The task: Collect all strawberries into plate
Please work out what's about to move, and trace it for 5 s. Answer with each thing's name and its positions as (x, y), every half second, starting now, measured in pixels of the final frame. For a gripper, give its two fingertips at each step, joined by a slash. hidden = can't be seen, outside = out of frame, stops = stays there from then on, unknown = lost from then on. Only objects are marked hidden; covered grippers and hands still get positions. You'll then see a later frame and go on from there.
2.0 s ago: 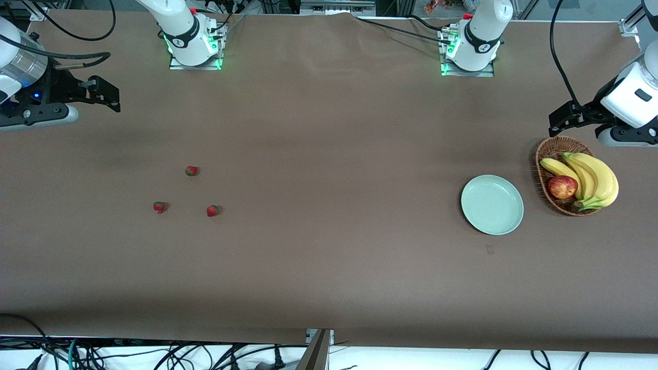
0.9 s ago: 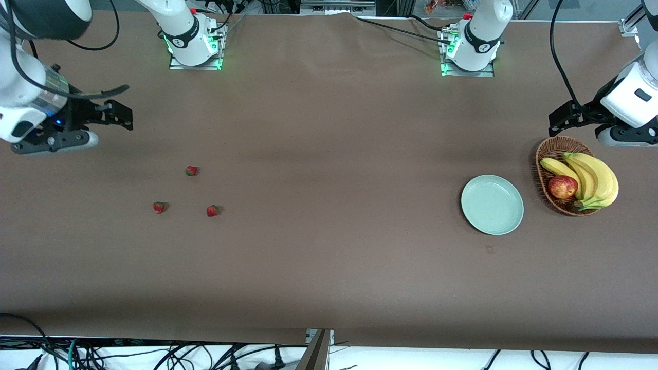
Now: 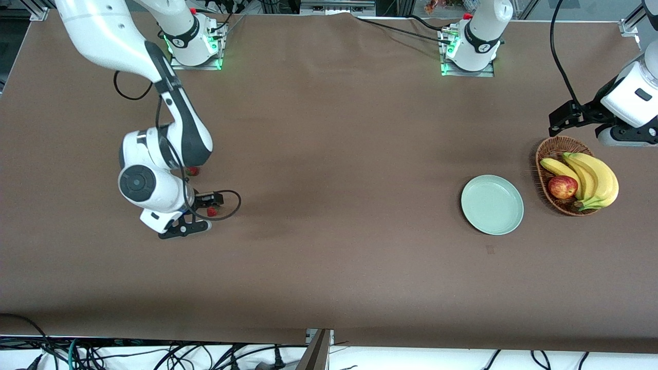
red strawberry: (213, 211) (213, 211) (213, 211) (213, 211) (219, 214) hidden (365, 181) (379, 177) (386, 179) stops
robot's left gripper: (552, 132)/(594, 133) (551, 132)/(594, 133) (551, 132)/(594, 133) (551, 132)/(594, 133) (551, 132)/(594, 133) (552, 132)/(594, 133) (552, 132)/(594, 133) (552, 132)/(594, 133) (552, 131)/(594, 132) (508, 140)/(545, 143) (408, 169)/(439, 175)
robot's right gripper: (186, 211)/(215, 205) (193, 215)/(220, 210) (194, 214)/(221, 209) (203, 213)/(216, 210) (210, 215)/(220, 214) (277, 200)/(287, 200) (351, 184)/(361, 184) (379, 177)/(388, 176) (371, 184)/(394, 182) (306, 206)/(336, 204) (243, 214)/(274, 209)

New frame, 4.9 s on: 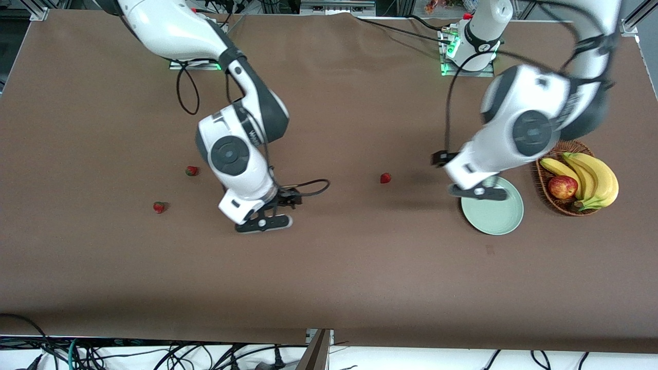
red strawberry: (386, 178) hidden hidden hidden hidden hidden hidden (500, 203) stops
red strawberry: (191, 171) hidden hidden (191, 171) hidden hidden hidden hidden hidden hidden (381, 189)
robot's left gripper: (437, 164)/(470, 168) (370, 177)/(397, 184) (374, 173)/(399, 180) (380, 176)/(393, 180) (403, 184)/(412, 188) (461, 190)/(470, 196) (498, 199)/(505, 206) (497, 199)/(512, 216) (500, 188)/(522, 208) (477, 180)/(509, 193) (488, 173)/(524, 183)
robot's right gripper: (259, 211)/(290, 207) (197, 214)/(228, 208) (164, 206)/(194, 201) (169, 188)/(197, 184) (177, 175)/(203, 172) (182, 172)/(201, 170) (187, 171)/(196, 170) (217, 188)/(225, 187) (300, 189)/(308, 191) (361, 188)/(369, 189) (379, 183)/(390, 183)

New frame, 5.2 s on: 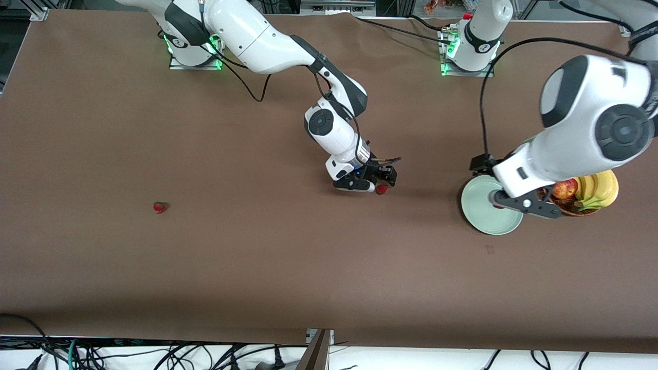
red strawberry: (159, 208) (159, 208) (159, 208) hidden hidden hidden hidden hidden hidden hidden (368, 187)
robot's left gripper: (475, 172)/(511, 182) (445, 187)/(476, 196) (404, 183)/(431, 193) (369, 175)/(394, 184) (373, 181)/(392, 188) (386, 184)/(394, 187) (454, 192)/(463, 197) (486, 202)/(494, 208) (479, 200)/(493, 212) (488, 196)/(512, 216) (475, 193)/(504, 209)
robot's right gripper: (376, 184)/(392, 185) (336, 201)/(363, 201) (250, 211)/(278, 208) (176, 217)/(203, 210) (144, 215)/(172, 209) (144, 213)/(170, 207) (150, 210)/(170, 206) (157, 207)/(166, 205) (208, 208)/(217, 206) (293, 201)/(302, 203) (363, 190)/(371, 191)

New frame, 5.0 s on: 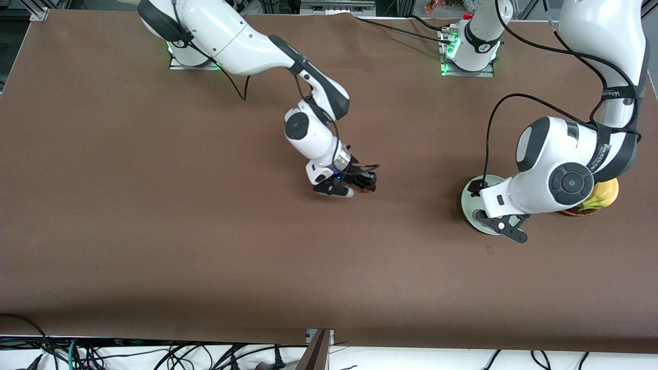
red strawberry: (368, 187) (389, 189) (401, 211) hidden hidden hidden hidden hidden hidden hidden (479, 189)
robot's left gripper: (474, 193)/(503, 209) (468, 191)/(496, 206) (447, 190)/(473, 204) (388, 200)/(411, 218) (391, 201)/(411, 219) (397, 207)/(407, 216) (402, 212)/(409, 218) (454, 205)/(462, 211) (484, 203)/(498, 212) (479, 198)/(504, 215) (501, 176)/(537, 188)
robot's right gripper: (365, 189)/(373, 190) (381, 184)/(391, 185) (341, 200)/(367, 203) (244, 215)/(274, 214) (141, 206)/(176, 201) (79, 166)/(120, 163) (57, 130)/(100, 129) (50, 123)/(95, 123) stops

